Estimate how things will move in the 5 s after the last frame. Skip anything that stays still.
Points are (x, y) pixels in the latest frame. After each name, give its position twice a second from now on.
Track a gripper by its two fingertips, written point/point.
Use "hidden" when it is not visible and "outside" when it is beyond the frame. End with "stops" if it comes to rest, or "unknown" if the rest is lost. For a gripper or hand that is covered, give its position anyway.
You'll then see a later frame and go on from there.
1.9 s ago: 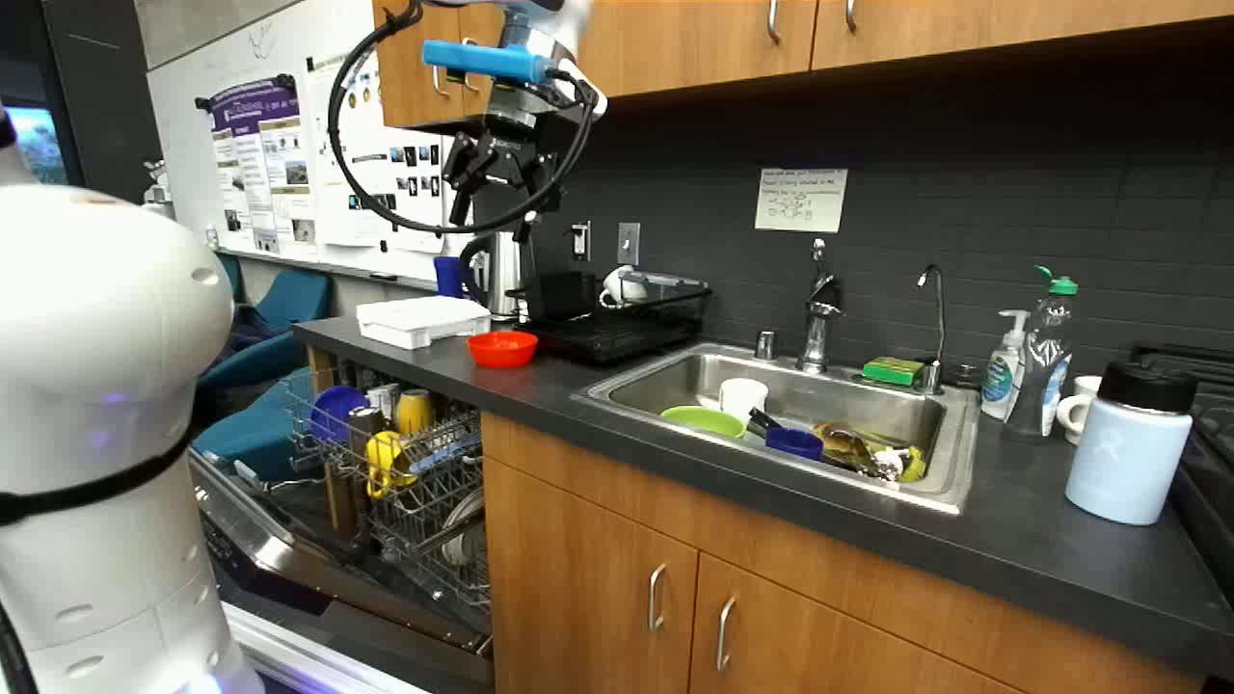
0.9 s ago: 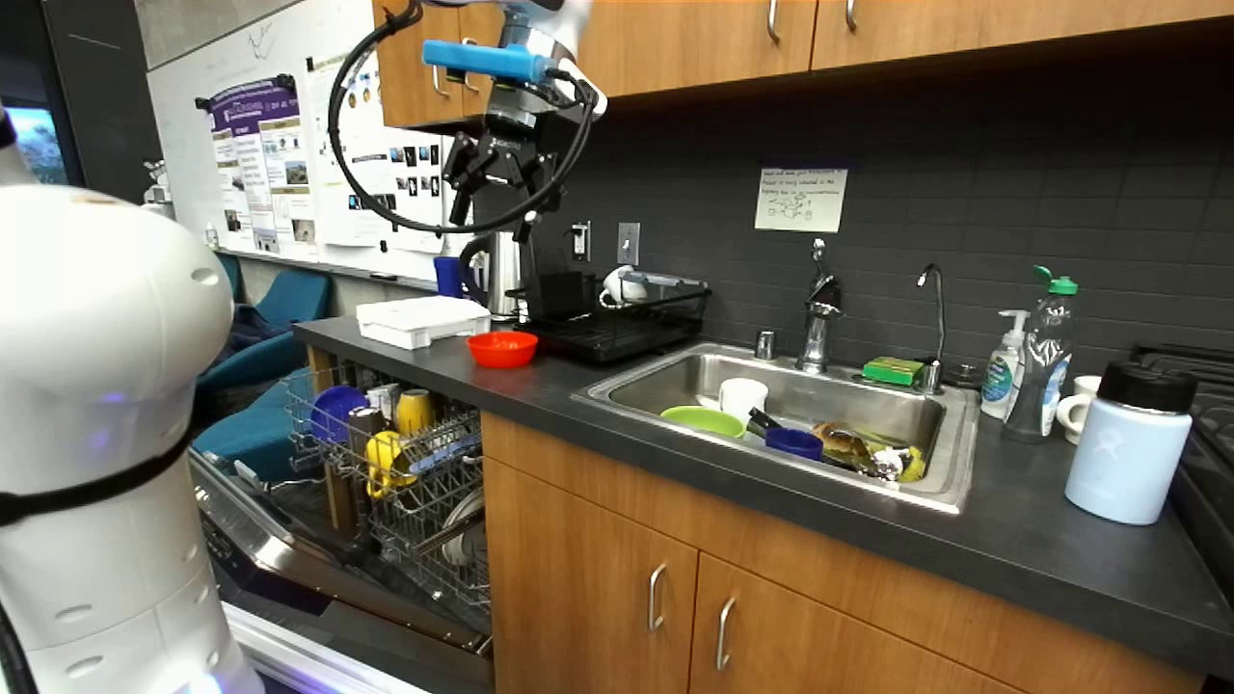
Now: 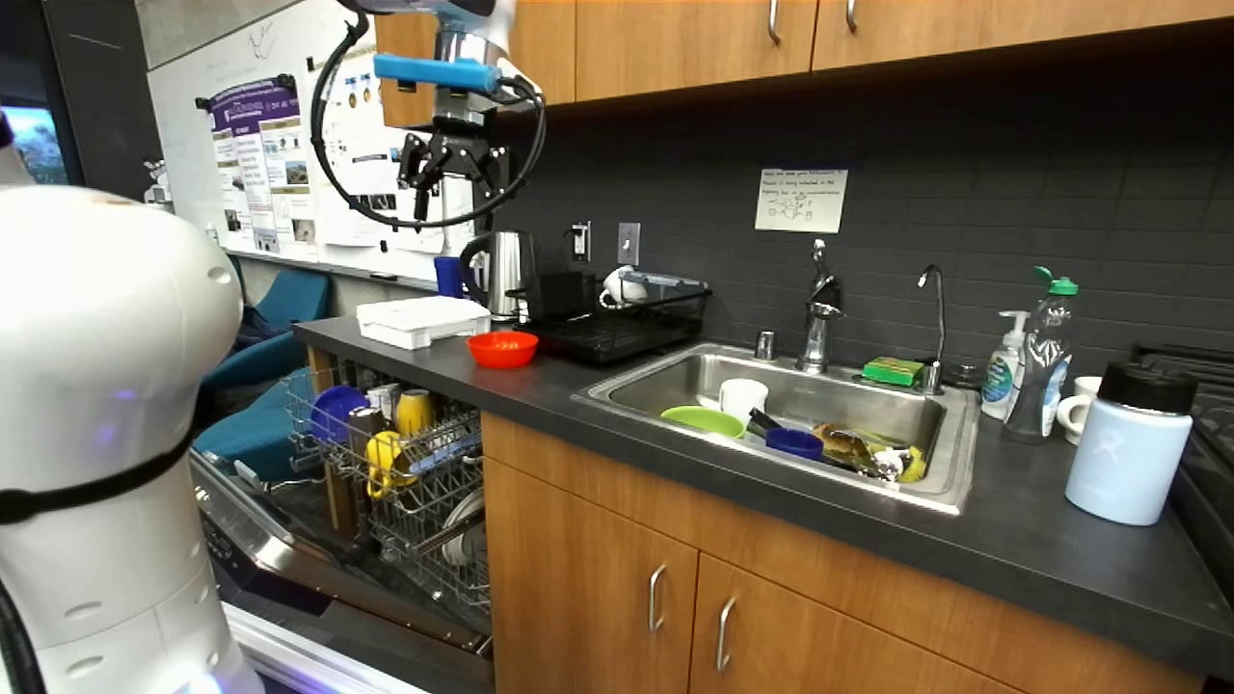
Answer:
gripper: (484, 236)/(424, 226) (444, 218)/(384, 212) (416, 218)/(357, 217) (411, 254)/(359, 256) (447, 286)/(401, 294) (478, 314)/(435, 323) (479, 324)/(435, 333) (476, 314)/(430, 322) (479, 311)/(437, 320) (495, 319)/(454, 328) (522, 329)/(481, 338)

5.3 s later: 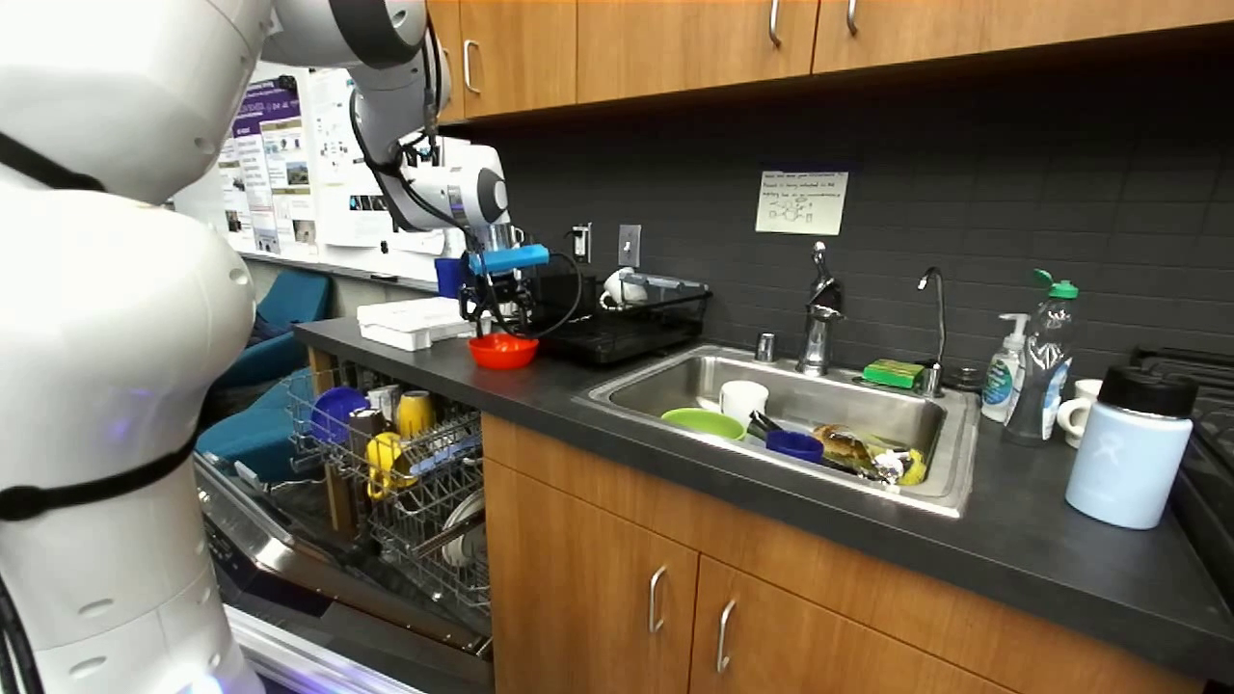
gripper: (523, 329)/(482, 339) (513, 332)/(470, 338) (497, 337)/(451, 338) (463, 342)/(415, 339) (426, 328)/(377, 325) (430, 338)/(384, 339) (433, 323)/(388, 329) (449, 318)/(406, 330) (459, 324)/(416, 339) (474, 331)/(434, 348) (496, 342)/(457, 360)

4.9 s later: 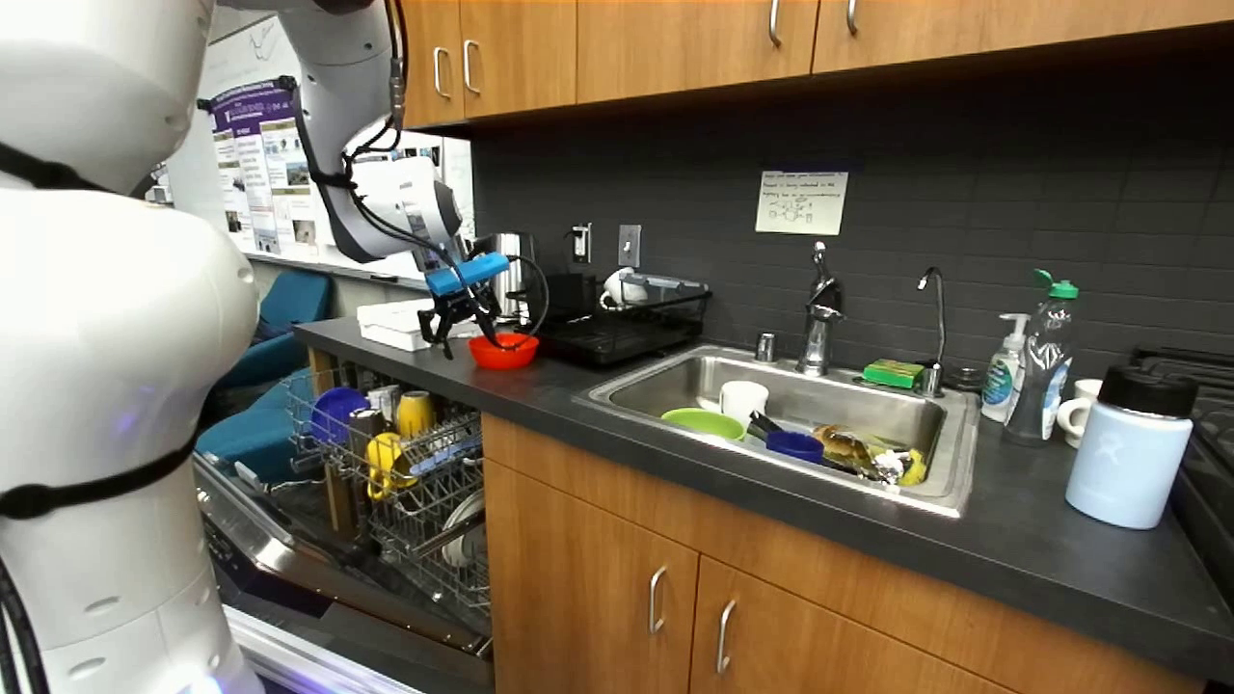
red bowl: (503, 349) (504, 350) (505, 350) (508, 351) (514, 350) (477, 340) (426, 313) (385, 283) (334, 259) hidden hidden
gripper: (491, 340)/(452, 358) (504, 343)/(465, 361) (510, 350)/(473, 367) (501, 362)/(486, 368) (490, 360)/(487, 361) (446, 345)/(443, 346) (394, 312)/(390, 312) (345, 276)/(342, 275) (291, 249)/(287, 248) (219, 266)/(215, 264) (67, 315)/(63, 313)

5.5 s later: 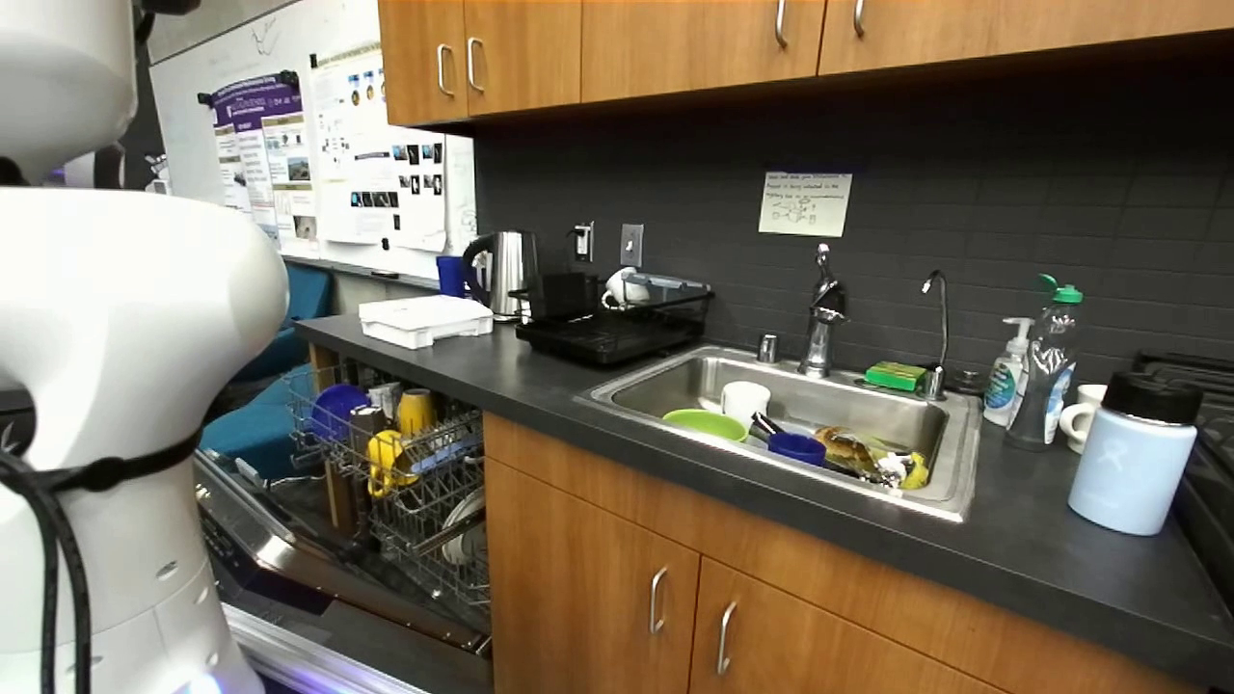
red bowl: hidden hidden hidden hidden hidden hidden (270, 350) (305, 345) (305, 347) (300, 347) (293, 347)
gripper: (79, 325)/(76, 324) (127, 319)/(124, 318) (134, 322)/(131, 321) (148, 314)/(146, 312) (170, 324)/(168, 323) (188, 342)/(186, 341) (242, 342)/(239, 341) (288, 335)/(286, 334) (289, 337)/(287, 336) (284, 316)/(282, 314) (292, 306)/(290, 305)

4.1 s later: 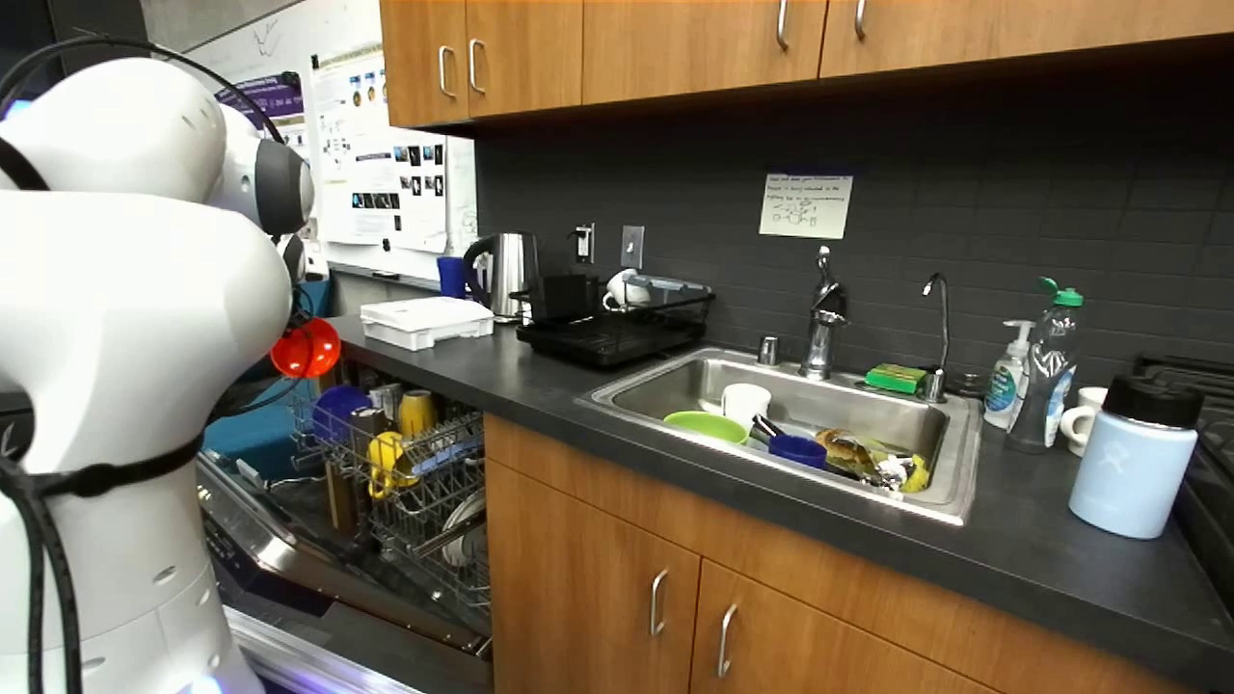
red bowl: (305, 347) (298, 347) (292, 347) (270, 355) (239, 372) (244, 377) (260, 375) (275, 360) (272, 363) (277, 368) (286, 376)
gripper: (288, 335)/(286, 334) (286, 310)/(284, 309) (292, 308)/(290, 306) (235, 340)/(232, 339) (191, 360)/(187, 358) (200, 372)/(197, 371) (226, 383)/(222, 384) (246, 372)/(244, 373) (241, 378)/(238, 379) (249, 380)/(247, 382) (262, 391)/(260, 392)

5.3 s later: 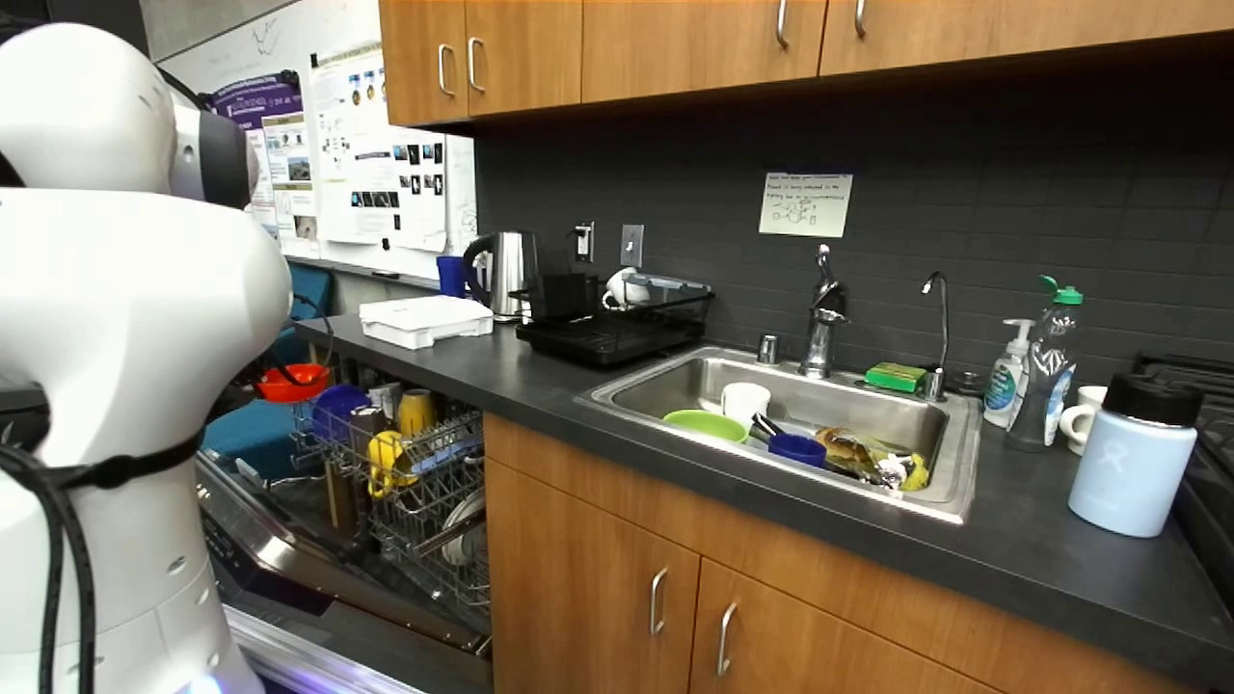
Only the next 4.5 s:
red bowl: (293, 382) (299, 381) (304, 380) (303, 376) (296, 376) (299, 376) (310, 370) (318, 379) stops
gripper: (268, 396)/(265, 398) (274, 399)/(272, 400) (281, 395)/(279, 396) (277, 389)/(275, 390) (265, 382)/(262, 383) (268, 384)/(265, 385) (280, 376)/(277, 377) (289, 384)/(286, 385) (290, 393)/(287, 394) (296, 395)/(294, 396)

